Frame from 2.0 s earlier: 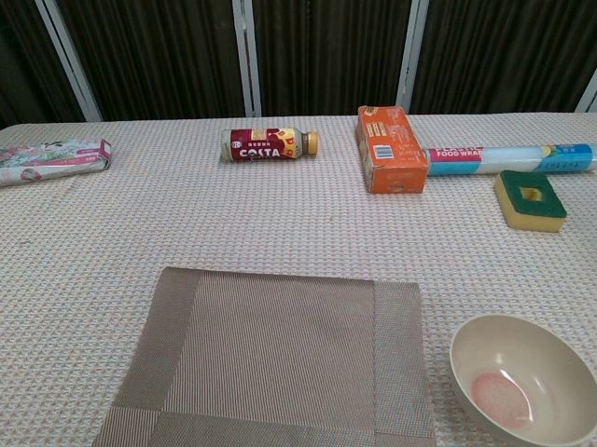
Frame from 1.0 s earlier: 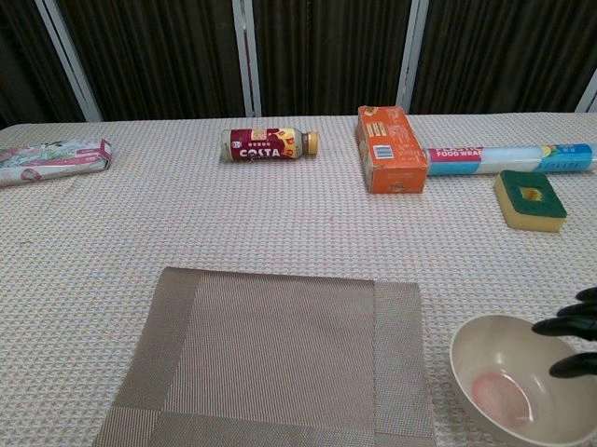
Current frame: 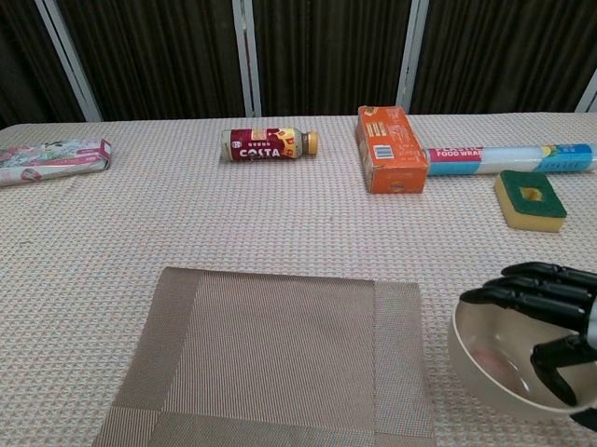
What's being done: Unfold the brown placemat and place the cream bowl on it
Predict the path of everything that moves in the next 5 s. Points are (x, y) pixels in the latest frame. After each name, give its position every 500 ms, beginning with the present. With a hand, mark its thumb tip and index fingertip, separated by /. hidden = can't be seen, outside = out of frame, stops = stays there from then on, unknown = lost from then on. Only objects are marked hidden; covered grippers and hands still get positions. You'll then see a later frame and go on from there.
cream bowl: (524, 356) (510, 196) (493, 167) (482, 183) (479, 186) stops
left robot hand: outside outside outside outside outside outside (35, 435)/(67, 384) (51, 445)/(86, 416) (80, 445)/(110, 424) (97, 445)/(120, 431) (104, 445)/(123, 436)
right robot hand: (573, 416)/(572, 402) (537, 250)/(541, 232) (503, 199)/(503, 183) (496, 210)/(483, 186) (561, 182)/(522, 73) outside outside outside outside outside outside

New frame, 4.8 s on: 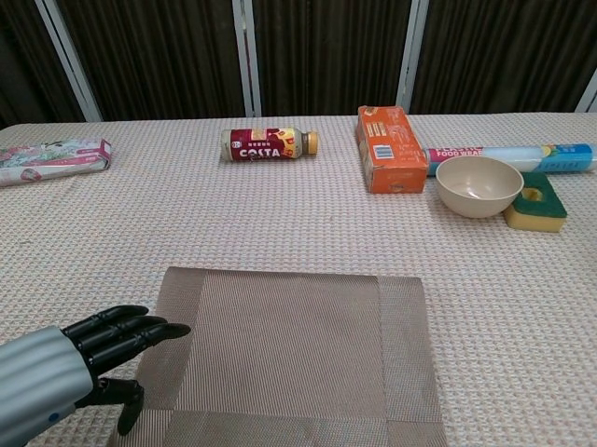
brown placemat: (285, 359) (288, 358) (289, 356) (294, 311) (281, 284) (274, 295) (273, 298) (273, 298) (273, 298) (272, 299) (273, 303)
left robot hand: (101, 445)/(122, 433) (110, 445)/(124, 441) (153, 375)/(160, 371) (205, 193)/(208, 181) (183, 110)/(189, 91) (83, 130)/(89, 41) outside outside outside outside outside
right robot hand: outside outside outside outside outside outside (595, 335)/(502, 259) (520, 415)/(413, 369) (455, 445)/(353, 411) (418, 445)/(324, 406) (392, 445)/(350, 419)

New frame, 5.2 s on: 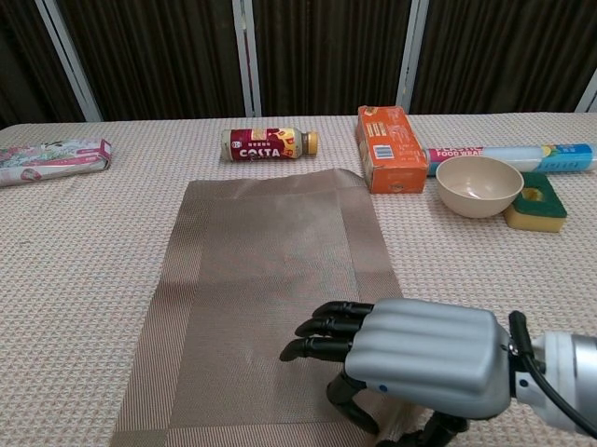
brown placemat: (274, 306) (313, 313) (405, 302) (404, 289) (399, 293) stops
left robot hand: outside outside outside outside outside outside (134, 246)/(177, 187) (165, 262)/(209, 210) (175, 276)/(221, 229) (190, 267)/(226, 235) (197, 262)/(222, 246)
right robot hand: (379, 445)/(376, 431) (470, 409)/(457, 395) (551, 273)/(535, 257) (567, 234)/(501, 201) (595, 247)/(473, 191) outside outside outside outside outside outside

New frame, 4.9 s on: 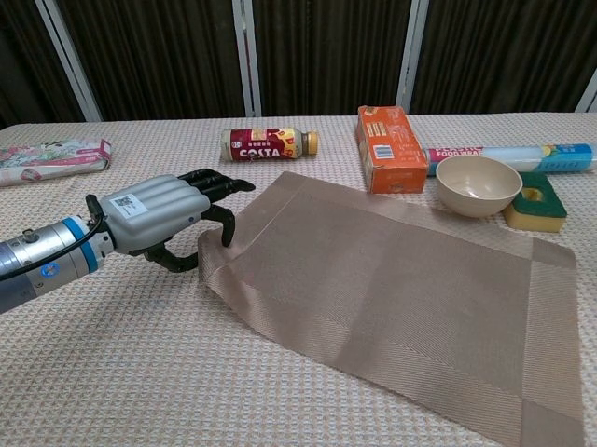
brown placemat: (400, 296) (390, 300) (359, 315) (319, 330) (277, 340) (257, 343) (248, 345) stops
left robot hand: (201, 260)/(226, 244) (185, 268)/(211, 252) (150, 309)/(171, 294) (97, 362)/(120, 344) (44, 395)/(73, 374) (18, 401)/(49, 381) (2, 380)/(61, 317) outside outside outside outside
right robot hand: outside outside outside outside outside outside outside outside (595, 205)/(580, 153) (536, 218)/(507, 175) (502, 217)/(493, 194)

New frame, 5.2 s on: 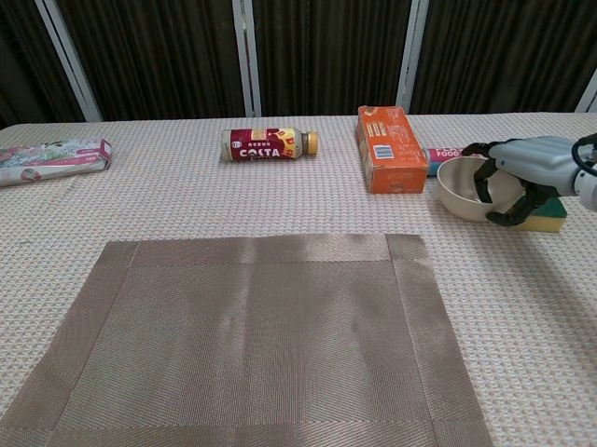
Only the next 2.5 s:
cream bowl: (480, 189) (480, 168) (422, 198) (315, 274) (267, 311) (266, 312)
right robot hand: (488, 216)/(488, 201) (492, 199)/(492, 185) (451, 236)/(449, 221) (366, 312)/(350, 296) (326, 345)/(279, 320) (400, 297)/(280, 195)

